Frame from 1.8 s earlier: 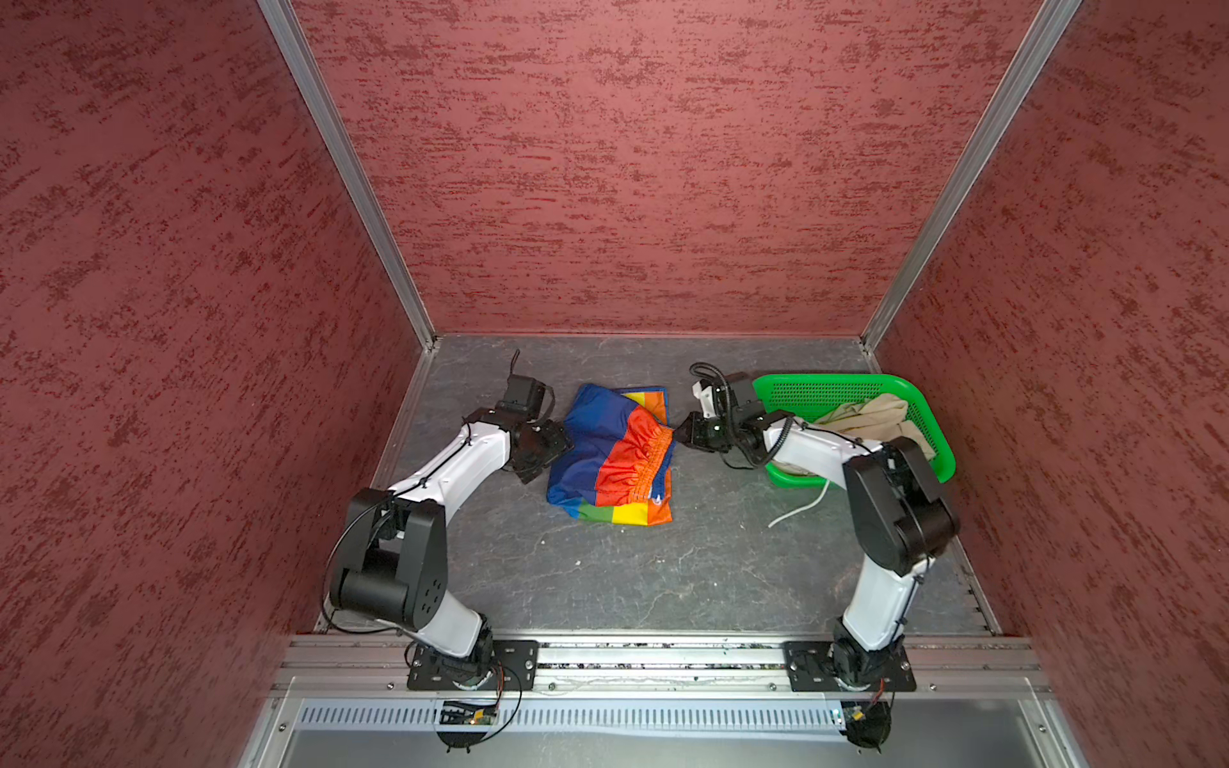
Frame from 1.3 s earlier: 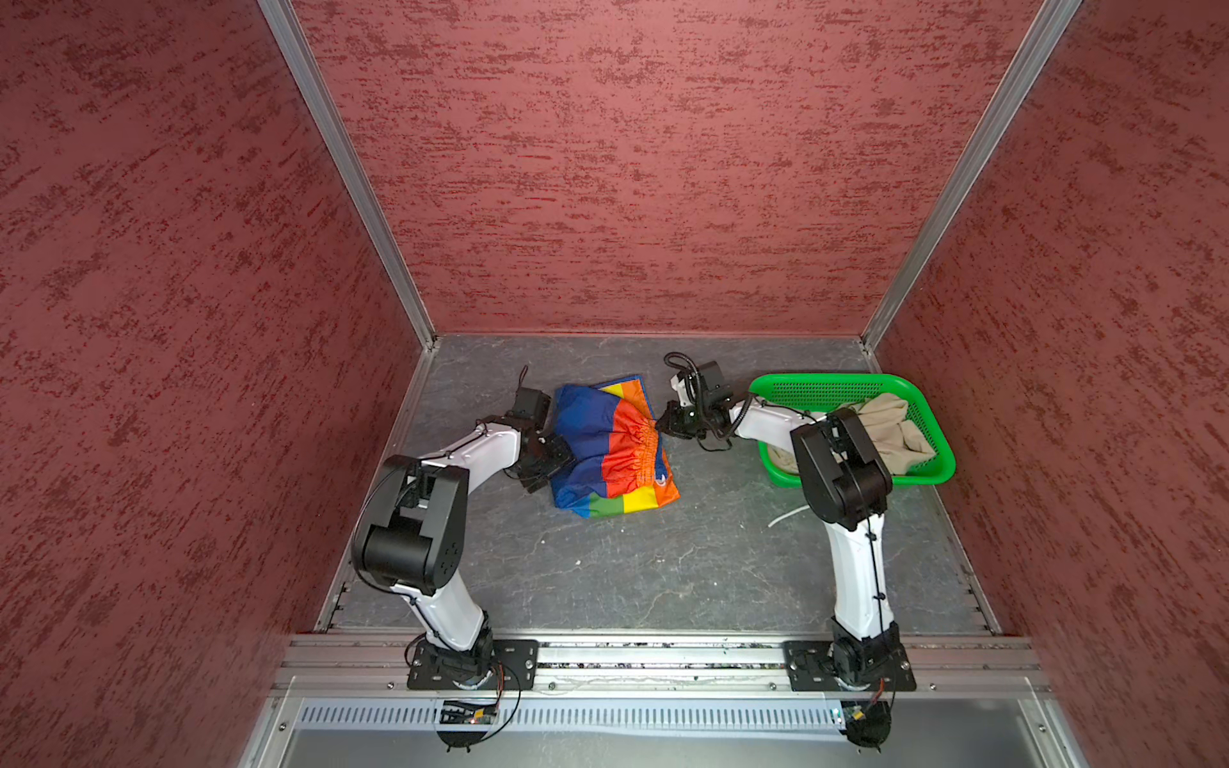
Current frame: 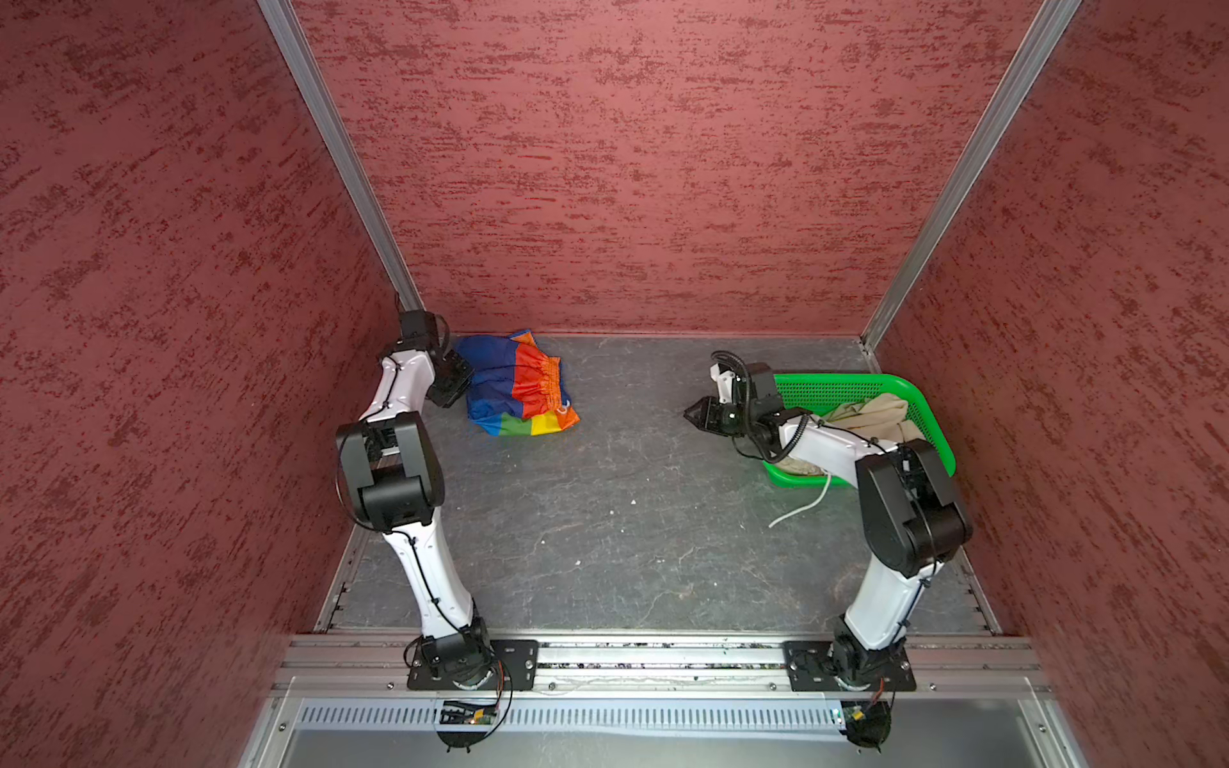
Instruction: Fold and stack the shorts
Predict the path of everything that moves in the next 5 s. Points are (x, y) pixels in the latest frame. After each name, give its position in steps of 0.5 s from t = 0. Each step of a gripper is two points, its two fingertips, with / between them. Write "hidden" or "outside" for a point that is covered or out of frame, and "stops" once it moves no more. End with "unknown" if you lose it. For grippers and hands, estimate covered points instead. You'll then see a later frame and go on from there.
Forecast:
beige drawstring shorts: (856, 436) (856, 436) (856, 436) (850, 437) (841, 438) (816, 365) (695, 407) (663, 453) (666, 453) (666, 453) (671, 435)
robot's left gripper: (466, 387)/(467, 387) (425, 412)/(443, 388) (513, 413)/(539, 397) (525, 409)/(553, 398) (538, 419)/(561, 409) (568, 420)/(591, 410) (565, 394)/(598, 384) (582, 427)/(613, 416) (653, 475)/(684, 483) (668, 474)/(694, 488) (659, 459)/(686, 475)
robot's right gripper: (685, 413)/(694, 416) (685, 416)/(696, 419) (713, 384)/(750, 393) (795, 408)/(838, 429) (809, 443)/(812, 445) (835, 322)/(836, 322) (690, 363)/(709, 360) (694, 402)/(732, 399) (744, 407)/(776, 416) stops

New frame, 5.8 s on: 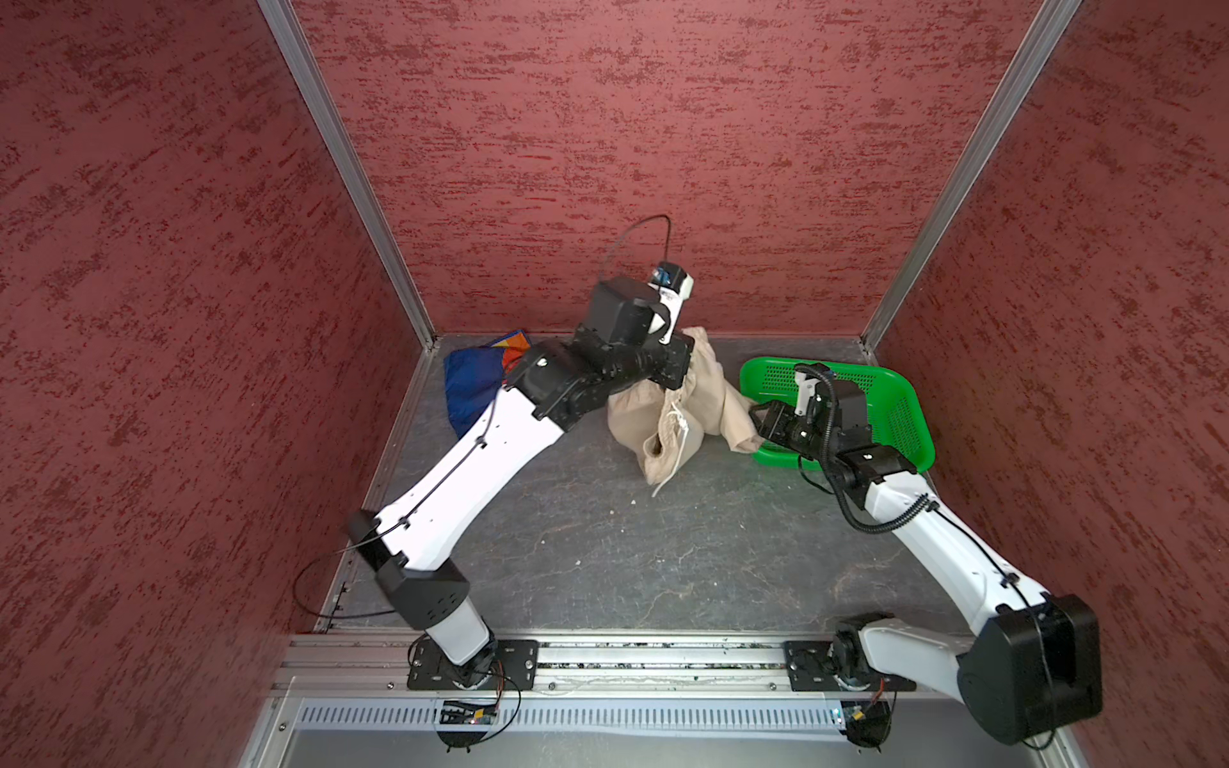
beige drawstring shorts: (678, 405) (655, 406) (627, 410) (615, 402) (608, 390) (629, 386) (666, 390) (678, 403) (654, 432) (631, 461) (626, 467)
robot's left gripper: (688, 343)/(689, 344) (631, 292)/(633, 292) (618, 292)/(619, 292) (601, 284)/(602, 283) (578, 278)/(579, 278) (561, 273)/(562, 273) (547, 302)/(547, 302) (562, 340)/(562, 340) (527, 399)/(530, 394) (515, 391)/(530, 368) (516, 388)/(534, 365)
robot's right gripper: (750, 410)/(769, 418) (753, 406)/(790, 412) (696, 432)/(733, 426) (637, 463)/(669, 447) (648, 449)/(648, 449) (833, 281)/(833, 281) (923, 267)/(923, 267) (740, 237)/(740, 237) (661, 342)/(679, 342) (714, 366)/(756, 366) (725, 409)/(756, 408)

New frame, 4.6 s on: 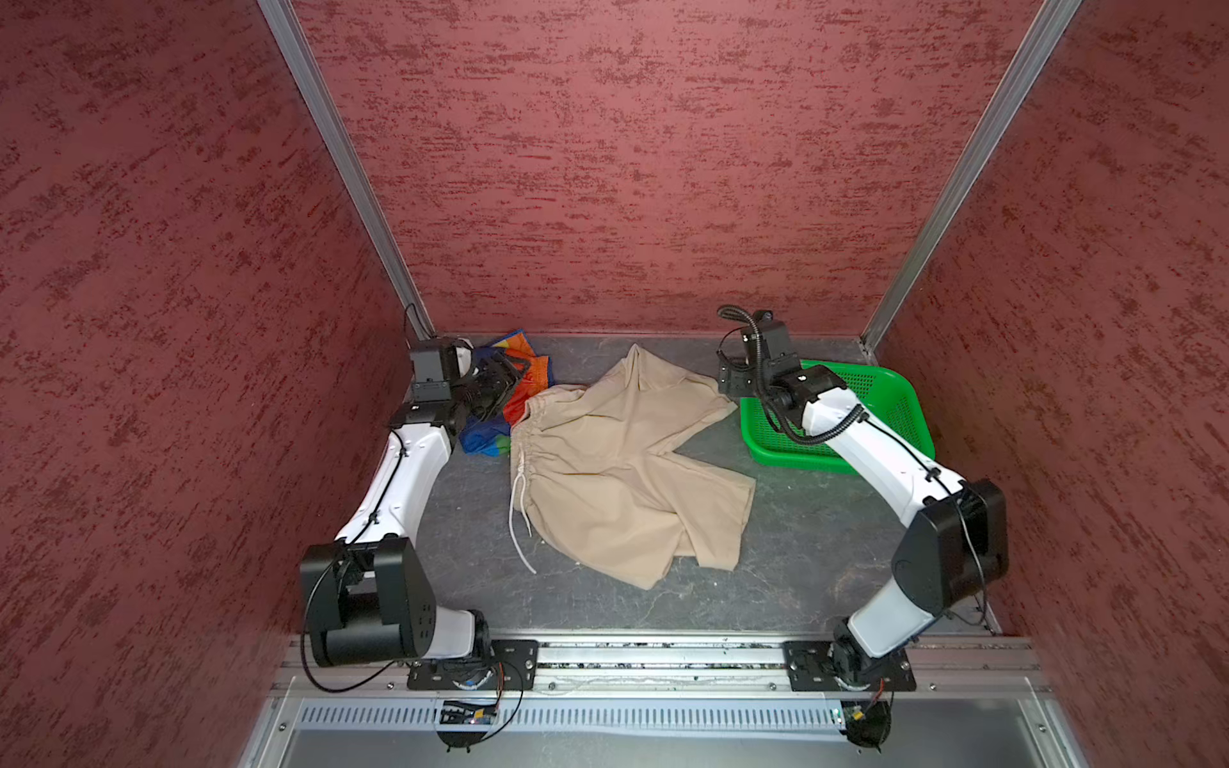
green plastic basket: (837, 415) (837, 415) (816, 382) (814, 371) stops
robot's left gripper: (513, 387)/(528, 364) (516, 389)/(535, 366) (527, 398)/(545, 376) (525, 400)/(545, 376) (522, 411)/(538, 398) (524, 413)/(548, 395) (537, 400)/(541, 396) (522, 396)/(523, 395) (498, 397)/(512, 385) (478, 390)/(501, 372) (513, 510)/(542, 492)
robot's right gripper: (724, 371)/(766, 372) (729, 410)/(759, 409) (729, 394)/(736, 392) (733, 382)/(760, 375) (689, 368)/(706, 363) (640, 399)/(666, 386) (640, 384)/(658, 375) (673, 373)/(673, 373) (701, 309)/(726, 306) (687, 381)/(722, 373) (740, 479)/(771, 483)

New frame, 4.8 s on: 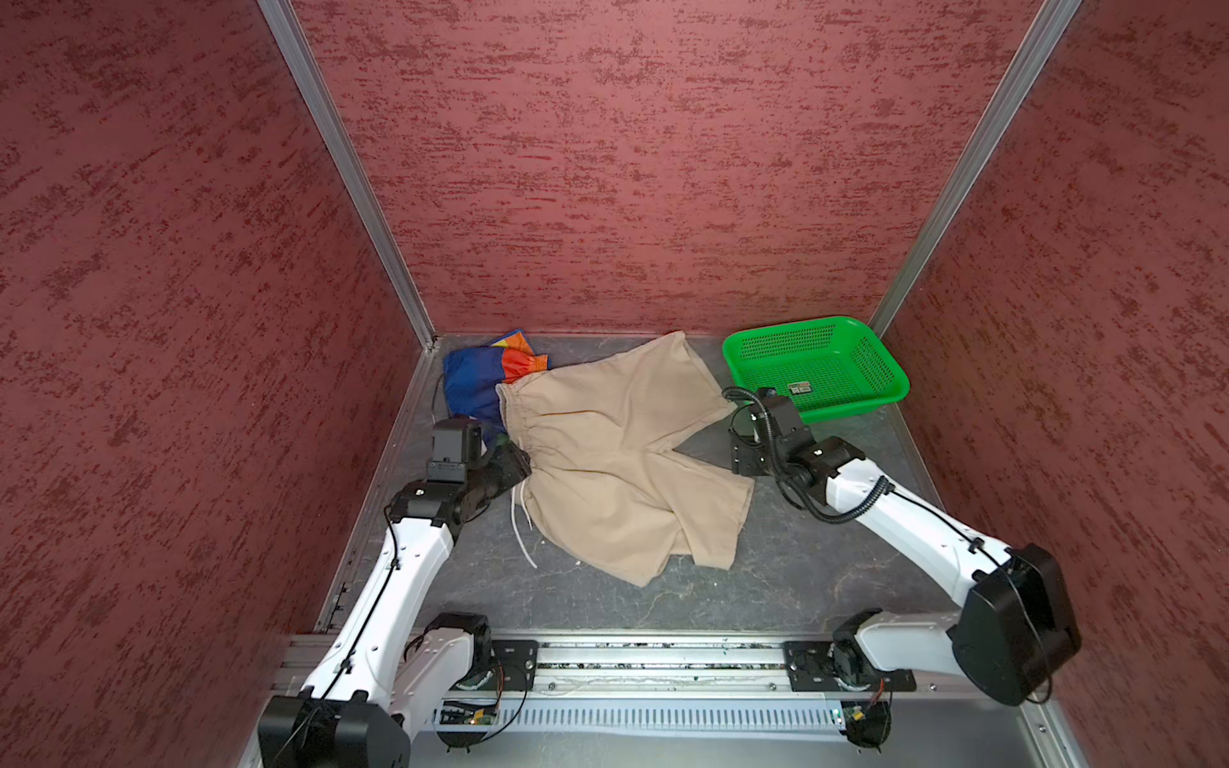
robot's left gripper: (500, 474)/(528, 456) (520, 521)/(549, 503) (523, 520)/(547, 505) (522, 514)/(544, 499) (528, 506)/(546, 494) (534, 488)/(535, 487) (524, 462)/(525, 461) (527, 524)/(531, 521) (509, 524)/(536, 506) (518, 561)/(548, 542) (533, 540)/(552, 527)
robot's right gripper: (731, 451)/(765, 449) (732, 482)/(754, 488) (736, 452)/(737, 452) (727, 415)/(753, 418) (729, 504)/(758, 510) (724, 489)/(724, 489) (754, 431)/(754, 431) (750, 488)/(770, 490) (706, 525)/(736, 512) (700, 577)/(729, 555) (700, 578)/(721, 564)

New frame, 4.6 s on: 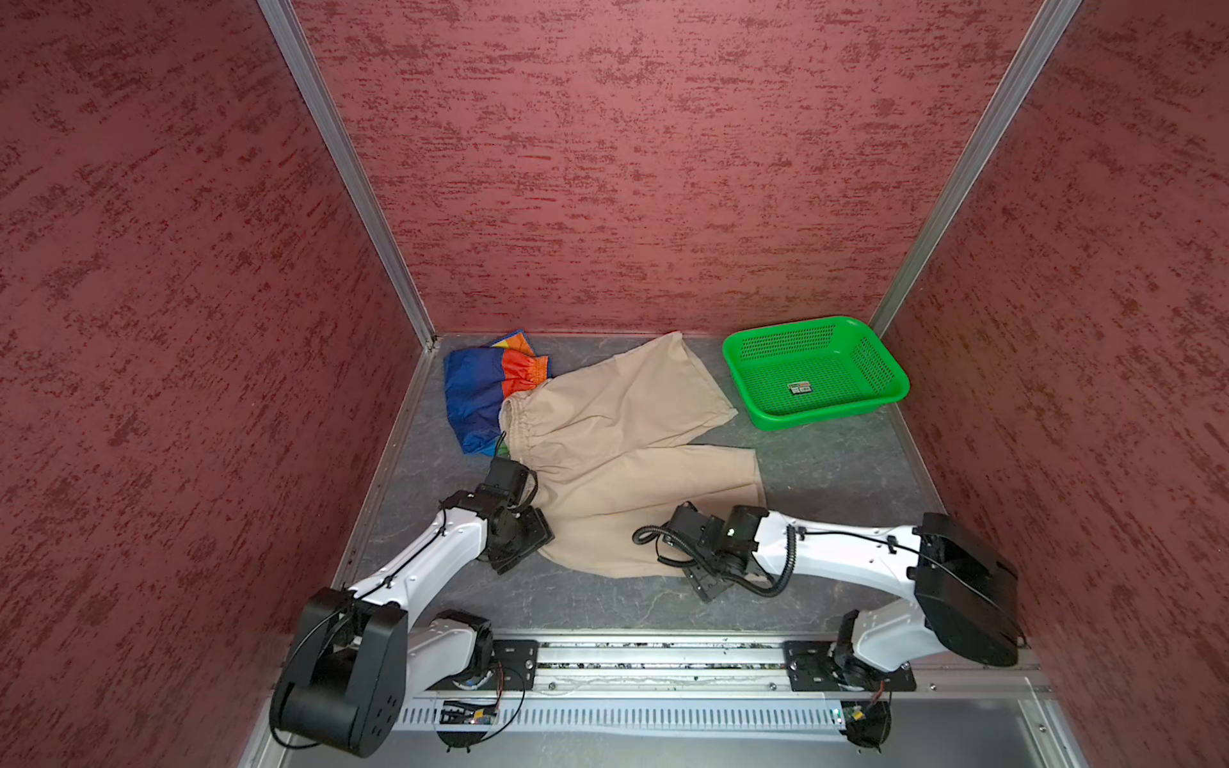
beige drawstring shorts: (632, 461) (629, 450) (627, 440) (635, 453) (639, 442) (623, 444) (614, 447) stops
robot's left gripper: (521, 559)/(550, 539) (539, 535)/(547, 529) (544, 501)/(545, 500) (548, 536)/(549, 535) (538, 466)/(539, 466) (529, 452)/(530, 452) (513, 484)/(515, 482) (510, 474)/(514, 471) (512, 476)/(516, 472) (511, 468)/(515, 464) (509, 449)/(515, 444)
robot's right gripper: (700, 585)/(730, 562) (704, 568)/(711, 563) (724, 525)/(724, 525) (745, 531)/(745, 531) (727, 406)/(727, 406) (657, 356)/(657, 356) (673, 383)/(698, 372) (647, 371)/(670, 363) (650, 385)/(662, 383) (663, 389)/(663, 389) (688, 339)/(691, 339)

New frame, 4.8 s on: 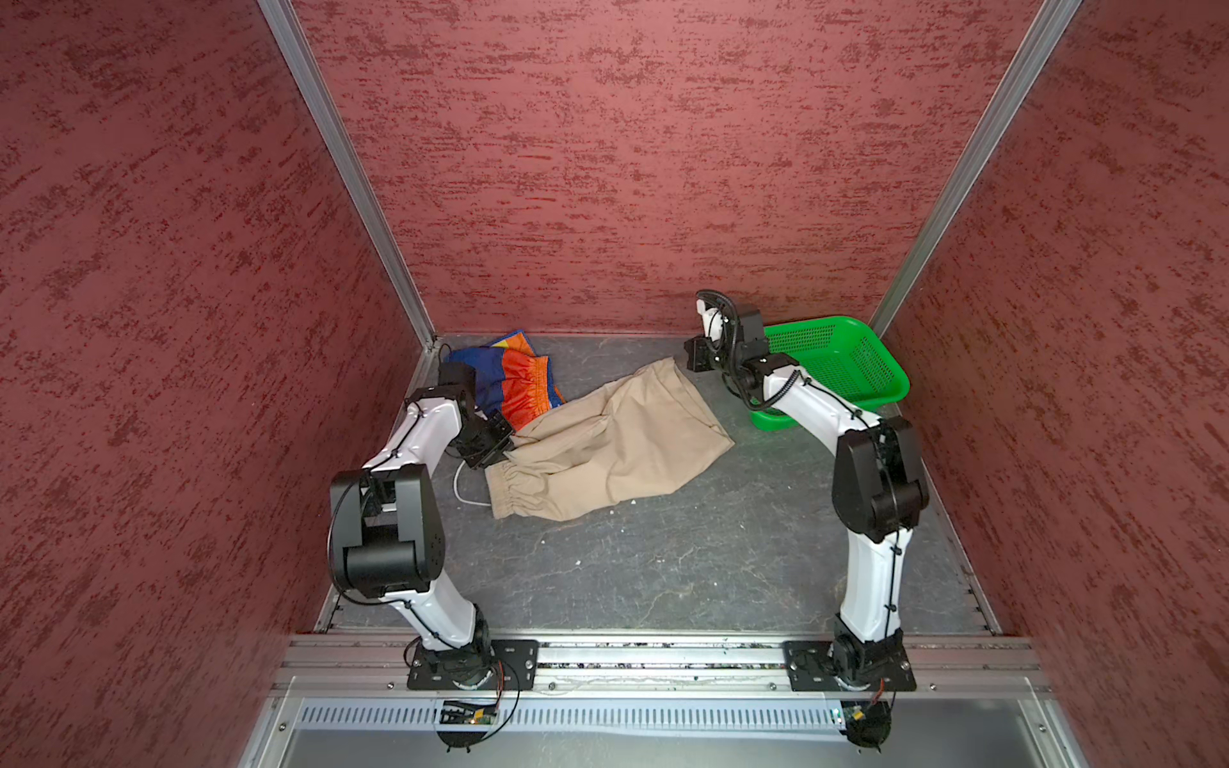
robot's left gripper: (509, 455)/(514, 450) (510, 454)/(517, 448) (512, 456)/(519, 449) (513, 457)/(520, 450) (513, 458)/(520, 451) (517, 455)/(526, 447) (527, 435)/(535, 428) (525, 434)/(527, 432) (525, 444)/(527, 443) (524, 467)/(525, 466) (508, 476)/(526, 456)
robot's right gripper: (688, 345)/(688, 345) (660, 370)/(681, 367) (645, 383)/(666, 378) (649, 385)/(649, 385) (660, 376)/(660, 376) (675, 370)/(675, 370) (694, 339)/(694, 339) (680, 369)/(701, 370) (657, 382)/(682, 378) (624, 397)/(649, 389) (616, 426)/(640, 416)

